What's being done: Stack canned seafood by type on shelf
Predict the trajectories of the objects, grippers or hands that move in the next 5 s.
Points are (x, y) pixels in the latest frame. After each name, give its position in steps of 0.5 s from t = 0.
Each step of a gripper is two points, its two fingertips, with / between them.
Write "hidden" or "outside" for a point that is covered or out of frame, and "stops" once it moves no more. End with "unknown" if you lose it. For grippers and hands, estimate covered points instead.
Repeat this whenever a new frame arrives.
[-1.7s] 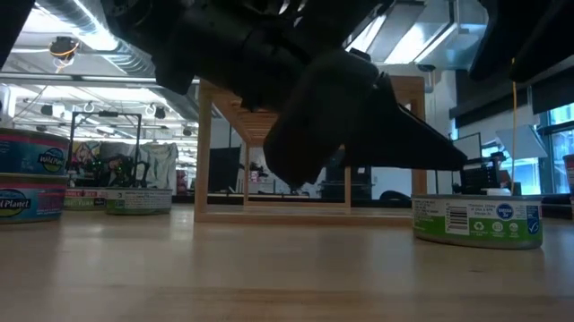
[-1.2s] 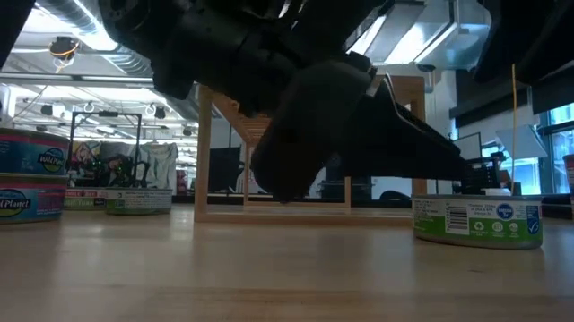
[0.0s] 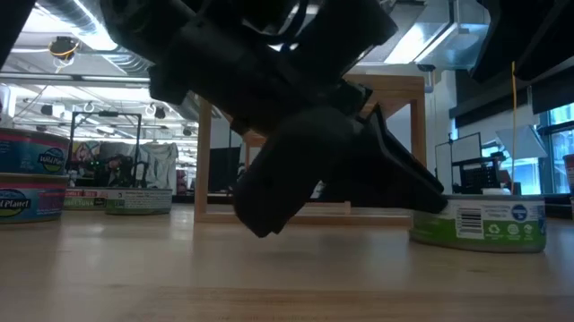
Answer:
green and white tuna can: (478, 224) (459, 224) (445, 224) (433, 223) (423, 220) (423, 211) (424, 203) (425, 198) stops
robot's left gripper: (437, 209)/(438, 220) (417, 230)/(417, 239) (416, 231)/(415, 243) (414, 230)/(412, 239) (419, 224)/(419, 224) (419, 198)/(419, 199) (439, 166)/(439, 166) (440, 163)/(440, 163) stops
robot's right gripper: (521, 77)/(477, 80) (549, 72)/(491, 82) outside/(517, 91) outside/(500, 104) outside/(502, 138) (548, 143)/(474, 114) (527, 183)/(464, 139) (509, 198)/(452, 143) (503, 179)/(447, 127) (533, 184)/(471, 134) (531, 215)/(470, 159)

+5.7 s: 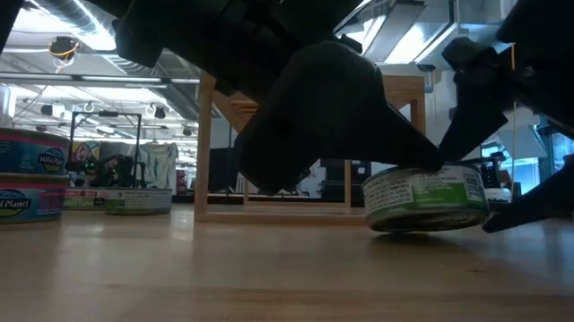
green and white tuna can: (425, 197) (424, 195) (423, 193) (417, 191) (403, 186) (387, 137) (328, 51) (245, 2) (239, 14) (262, 61) (265, 65)
robot's left gripper: (441, 159)/(441, 159) (444, 155)/(444, 155) (447, 147)/(447, 148) (449, 140)/(454, 143) (438, 46)/(453, 42) outside outside outside outside outside outside
robot's right gripper: (481, 228)/(429, 174) (468, 219)/(421, 168) (460, 208)/(435, 181) (459, 208)/(432, 179) (456, 201)/(428, 173) (441, 139)/(409, 119) (373, 32)/(351, 22) outside (258, 14)/outside (274, 66)/(270, 53) (275, 72)/(271, 60)

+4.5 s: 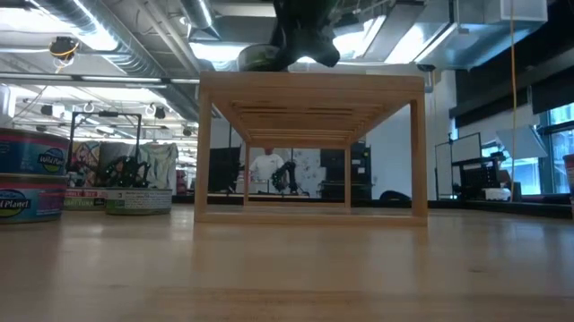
green and white tuna can: (262, 61) (265, 65) (266, 67) stops
robot's right gripper: (274, 66)/(270, 53) (275, 72)/(271, 60) (275, 76)/(272, 64) (276, 80)/(270, 63) (277, 80)/(270, 62) (281, 75)/(274, 58) (288, 65)/(281, 50) outside outside outside outside

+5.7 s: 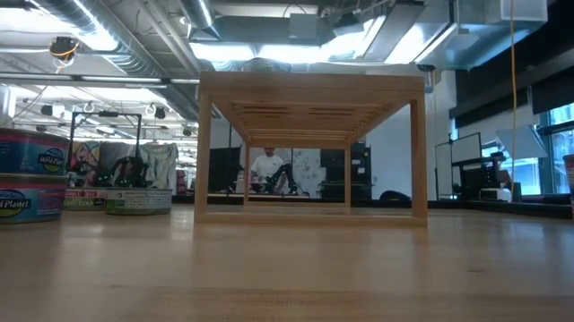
robot's left gripper: outside outside outside outside outside outside outside outside (528, 127)/(544, 151) (503, 128)/(516, 158) (485, 120)/(510, 154)

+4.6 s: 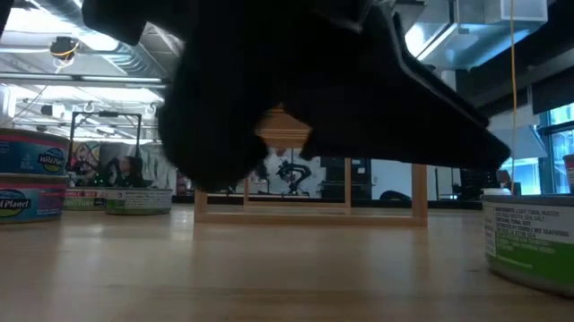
green and white tuna can: (570, 246) (570, 246) (570, 246) (569, 243) (560, 231) (529, 216) (506, 214) (499, 235) (498, 241) stops
robot's left gripper: (488, 128)/(505, 158) (485, 120)/(509, 154) (480, 123)/(508, 156) (474, 129)/(496, 181) (475, 135)/(463, 217) (476, 152)/(441, 253) (468, 154)/(435, 253) (460, 161)/(434, 252) stops
robot's right gripper: outside outside outside outside outside outside (549, 163)/(549, 163) (527, 166)/(527, 166) outside outside outside

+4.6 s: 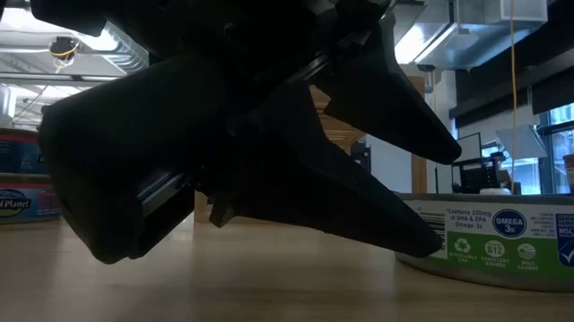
green and white tuna can: (498, 241) (498, 241) (498, 241) (498, 241) (496, 240) (493, 239) (483, 236) (472, 234) (466, 235) (452, 232) (443, 213)
robot's left gripper: (458, 160)/(434, 249) (458, 161)/(434, 250) (458, 161)/(434, 250) (458, 161)/(434, 250) (458, 161)/(434, 250) (457, 161)/(433, 250) (463, 155)/(442, 243) (465, 152)/(446, 240) (456, 155)/(433, 242) (430, 176)/(391, 275) (416, 157)/(384, 251)
robot's right gripper: outside outside outside/(568, 187) outside outside outside outside/(549, 222) (551, 237)/(548, 235) (532, 212)/(531, 212) (499, 202)/(499, 202) (487, 153)/(487, 153)

